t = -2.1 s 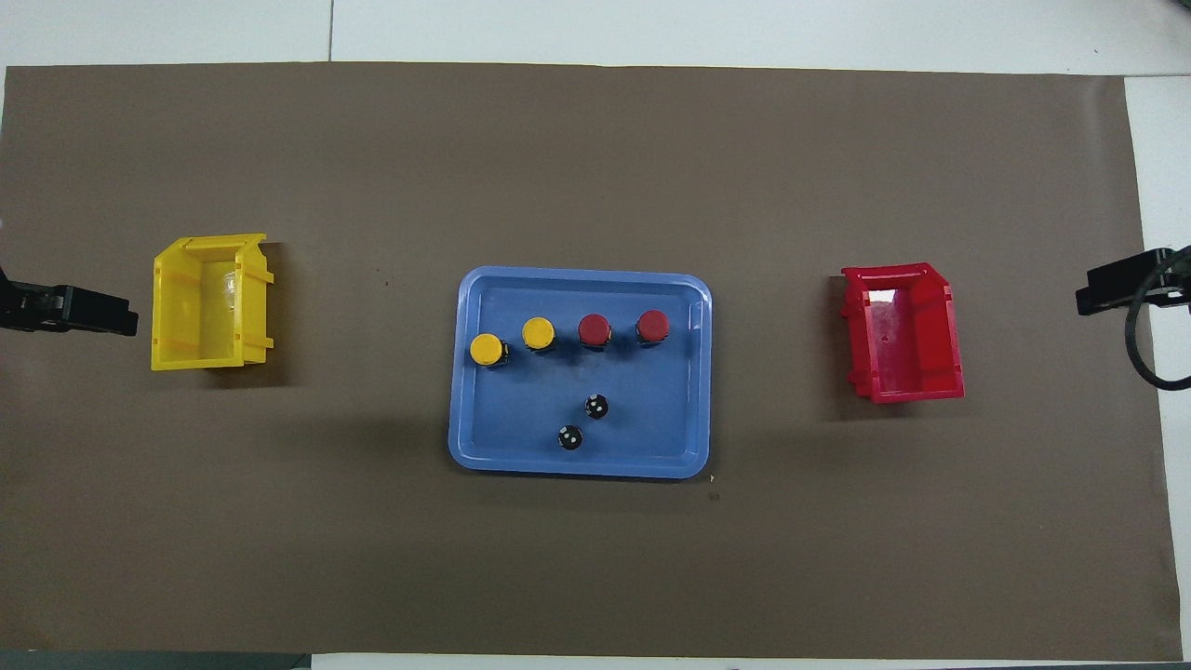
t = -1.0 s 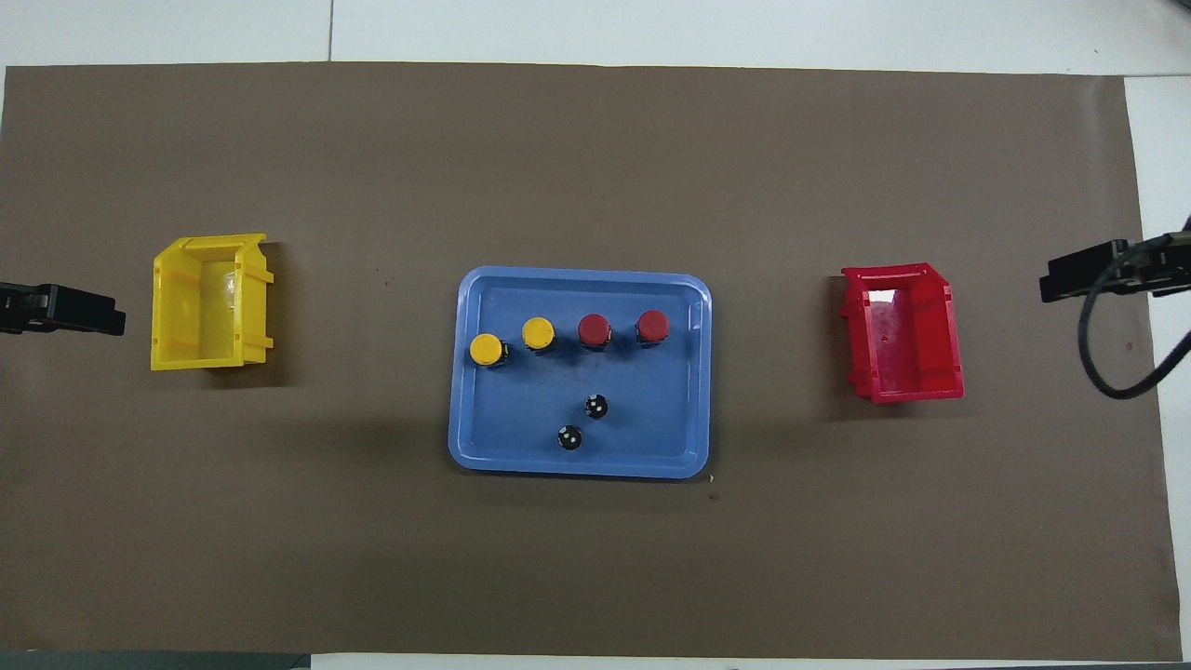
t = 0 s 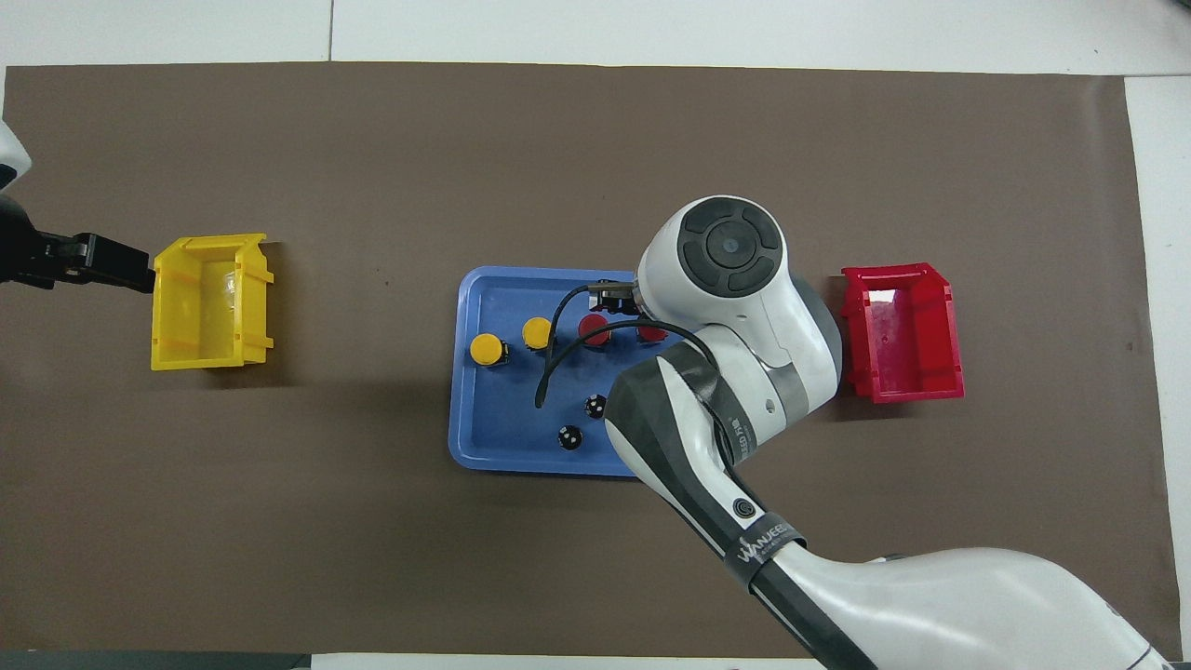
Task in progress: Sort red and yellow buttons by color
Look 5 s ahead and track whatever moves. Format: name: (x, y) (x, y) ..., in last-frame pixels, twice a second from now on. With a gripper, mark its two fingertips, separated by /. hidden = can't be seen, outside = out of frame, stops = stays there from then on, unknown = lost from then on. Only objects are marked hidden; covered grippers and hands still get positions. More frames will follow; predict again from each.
yellow button: (488, 350) (488, 350) (488, 350) (488, 350) (488, 350) (488, 350) (488, 350) (488, 350) (441, 339) (294, 302) (186, 286)
red button: (651, 328) hidden hidden hidden (839, 298) (924, 334) (906, 349) (903, 356) (903, 356) hidden (903, 356)
robot's left gripper: (141, 280)/(46, 277) (139, 281)/(43, 279) (141, 281)/(45, 279) (275, 273)/(187, 274) (500, 312)/(432, 319) (510, 333)/(449, 338) (513, 344)/(455, 347) (499, 343)/(468, 345) (492, 346)/(460, 349) (270, 274)/(234, 279) (171, 270)/(136, 274)
robot's right gripper: (688, 306)/(616, 303) (685, 319)/(627, 317) (680, 319)/(630, 318) (678, 308)/(647, 307) (920, 275)/(884, 277) (943, 320)/(910, 321) (924, 341)/(894, 343) (929, 345)/(888, 348) (968, 287)/(905, 295) (734, 268)/(668, 268) (626, 309)/(569, 309)

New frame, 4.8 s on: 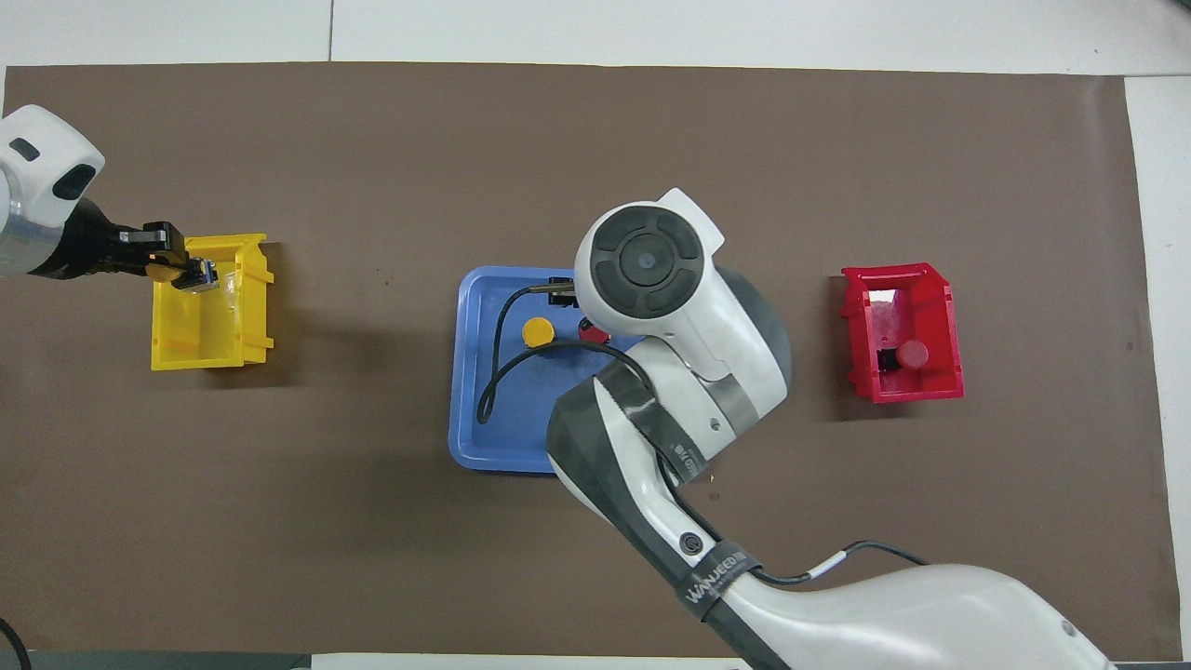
yellow button: (181, 274) (194, 301) (202, 317) (207, 326) (207, 326) (207, 326) hidden (207, 326) (207, 326) hidden (207, 326)
yellow button: (538, 333) (538, 333) (538, 333) (538, 333) (538, 333) (538, 333) (538, 333) hidden hidden (263, 248) (180, 248)
red button: (594, 331) hidden hidden hidden (790, 269) (884, 281) (899, 304) (901, 314) stops
robot's left gripper: (182, 259)/(146, 263) (189, 289)/(156, 293) (214, 316)/(183, 320) (219, 314)/(170, 320) (170, 286)/(104, 290) (345, 262)/(259, 270) (556, 318)/(486, 330) (566, 331)/(509, 343) (527, 306)/(497, 314) (266, 229)/(228, 234) (183, 240)/(148, 242)
robot's right gripper: (647, 295)/(587, 294) (622, 317)/(568, 317) (623, 328)/(576, 328) (631, 312)/(600, 312) (835, 249)/(801, 251) (933, 258)/(899, 262) (932, 291)/(901, 296) (921, 307)/(891, 313) (939, 300)/(886, 310) (1020, 264)/(935, 277) (1175, 306)/(1068, 311)

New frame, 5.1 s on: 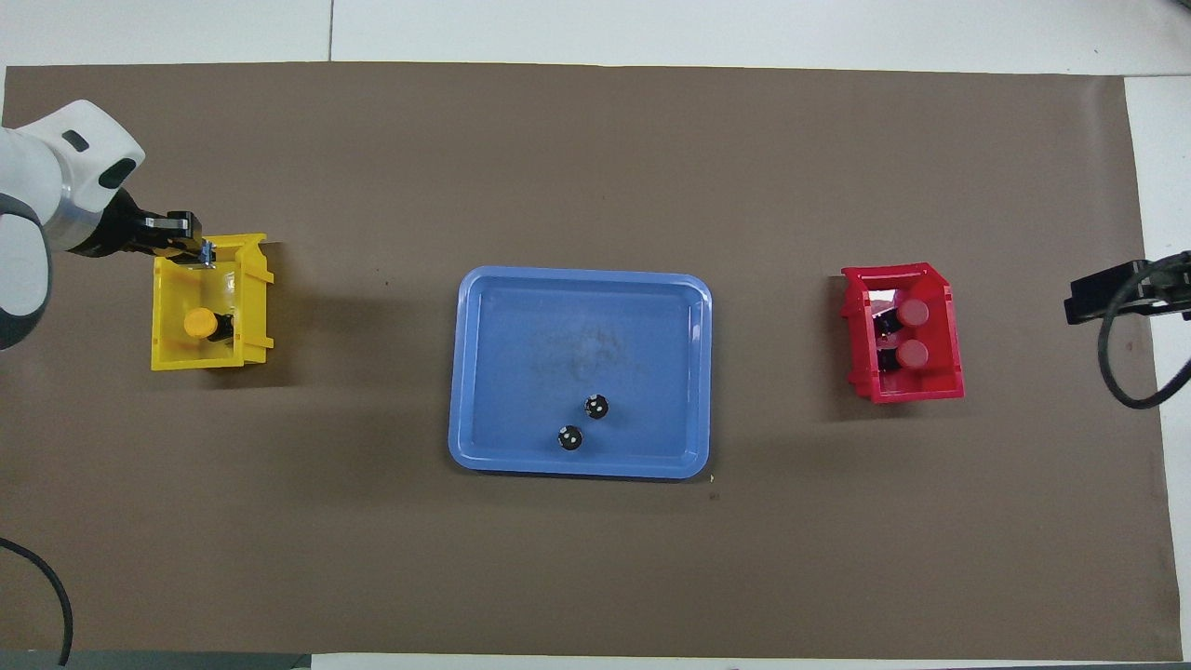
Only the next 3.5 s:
yellow button: (184, 251) (197, 270) (207, 278) stops
robot's left gripper: (201, 252)/(168, 253) (203, 263)/(170, 264) (216, 274)/(185, 275) (218, 276)/(187, 276) (220, 275)/(189, 275) (222, 275)/(187, 275) (223, 265)/(173, 265) (177, 236)/(94, 231)

